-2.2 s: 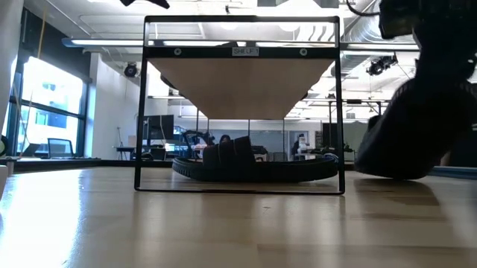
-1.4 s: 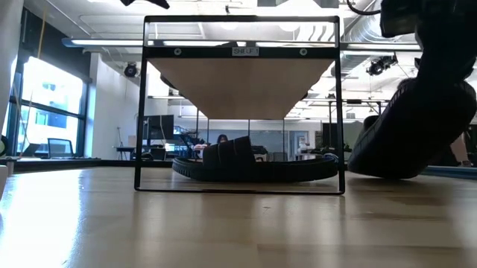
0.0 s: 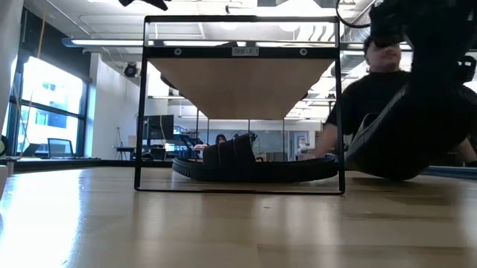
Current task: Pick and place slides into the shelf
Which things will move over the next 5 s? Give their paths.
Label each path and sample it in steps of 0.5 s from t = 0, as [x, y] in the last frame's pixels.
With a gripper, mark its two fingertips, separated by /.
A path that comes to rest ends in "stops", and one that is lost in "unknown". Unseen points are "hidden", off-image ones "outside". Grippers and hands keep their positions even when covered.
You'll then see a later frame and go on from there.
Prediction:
black slide sandal: [412, 135] [414, 165] stops
robot's right gripper: [411, 107]/[417, 119] [411, 106]/[420, 124] outside outside outside [458, 91]/[462, 93] [445, 88]/[449, 90] [446, 89]/[450, 91] [452, 91]/[455, 93] [452, 90]/[455, 92] [434, 86]/[437, 88]

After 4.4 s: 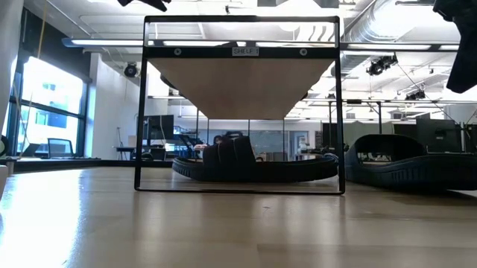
black slide sandal: [414, 165] [414, 165] [414, 165] [414, 165] [414, 165] [404, 164] [384, 163] [364, 162] stops
robot's right gripper: [452, 91]/[455, 92] [432, 82]/[435, 84] [427, 112]/[430, 113] [408, 136]/[410, 137] [412, 159]/[414, 159] [399, 154]/[402, 155] [373, 146]/[375, 147] [348, 148]/[350, 149] [367, 131]/[367, 131] [437, 132]/[437, 132] [439, 141]/[439, 141]

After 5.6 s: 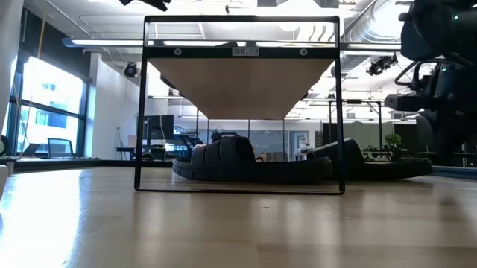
black slide sandal: [364, 162] [364, 162] [357, 162] [331, 162] [300, 161] [280, 161] [273, 161] [271, 161] [265, 161] stops
robot's right gripper: [443, 157]/[443, 157] [434, 156]/[434, 156] [436, 167]/[436, 167] [396, 165]/[396, 165] [358, 158]/[358, 158] [332, 163]/[332, 163] [336, 152]/[336, 152] [339, 158]/[339, 158] [328, 156]/[328, 156] [325, 151]/[325, 151] [357, 120]/[357, 120]

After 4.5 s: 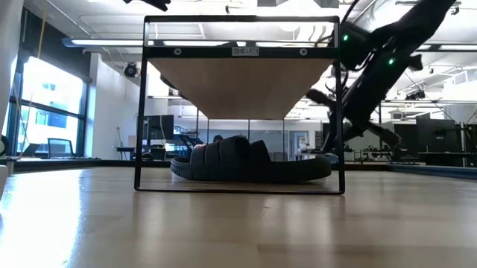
black slide sandal: [249, 164] [249, 164] [249, 164] [249, 164] [249, 164] [249, 164] [249, 164] [242, 164] stops
robot's left gripper: [166, 10]/[169, 6] [169, 5]/outside outside outside [80, 35]/[88, 27] [85, 120]/[93, 112] [120, 143]/[127, 133] [130, 151]/[137, 141] [119, 167]/[127, 158] [138, 174]/[145, 164] [139, 173]/[145, 162]
robot's right gripper: [325, 151]/[325, 151] [357, 120]/[357, 120] [381, 98]/[381, 98] [414, 97]/[414, 97] [420, 103]/[423, 108] [392, 142]/[398, 146] [343, 164]/[343, 164] [322, 174]/[322, 174] [325, 171]/[325, 171] [339, 176]/[339, 176] [367, 167]/[367, 167]

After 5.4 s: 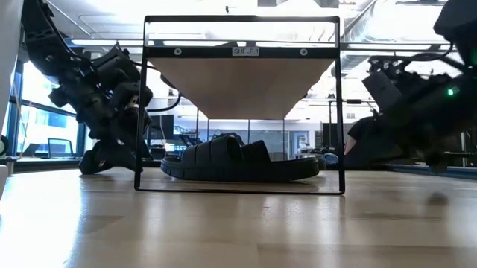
black slide sandal: [239, 163] [236, 163] [229, 163] [232, 163] [237, 162] [241, 162] stops
robot's left gripper: [140, 171]/[146, 160] [143, 167]/[149, 156] [148, 164]/[154, 153] [161, 159]/[167, 149] [166, 167]/[172, 157] [168, 167]/[175, 157] [168, 167]/[174, 157] [169, 165]/[176, 155] stops
robot's right gripper: [346, 162]/[346, 162] [318, 166]/[318, 166] [311, 169]/[311, 169] [311, 165]/[311, 165] [314, 165]/[314, 165] [333, 164]/[333, 164] [363, 147]/[363, 147] [353, 144]/[353, 144] [345, 140]/[345, 140] [335, 158]/[335, 158] [321, 162]/[321, 162]

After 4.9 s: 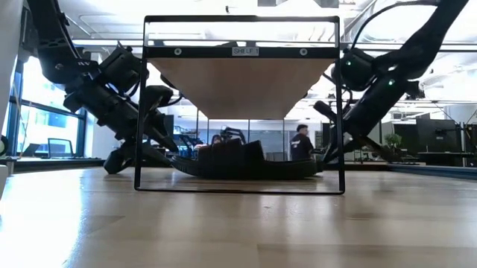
black slide sandal: [259, 161] [248, 161] stops
robot's left gripper: [170, 164]/[177, 154] [173, 162]/[179, 152] [173, 162]/[179, 152] [173, 162]/[179, 152] [174, 160]/[181, 150] [175, 160]/[181, 149] [183, 154]/[190, 144] [173, 166]/[181, 157] [171, 167]/[179, 159] [159, 165]/[166, 157] [153, 131]/[158, 121]
robot's right gripper: [325, 162]/[325, 162] [313, 162]/[313, 162] [309, 155]/[309, 155] [324, 131]/[324, 131] [327, 152]/[327, 152] [315, 171]/[315, 171] [310, 169]/[310, 169] [309, 170]/[309, 170] [324, 174]/[324, 174] [341, 158]/[341, 158] [356, 94]/[356, 94]

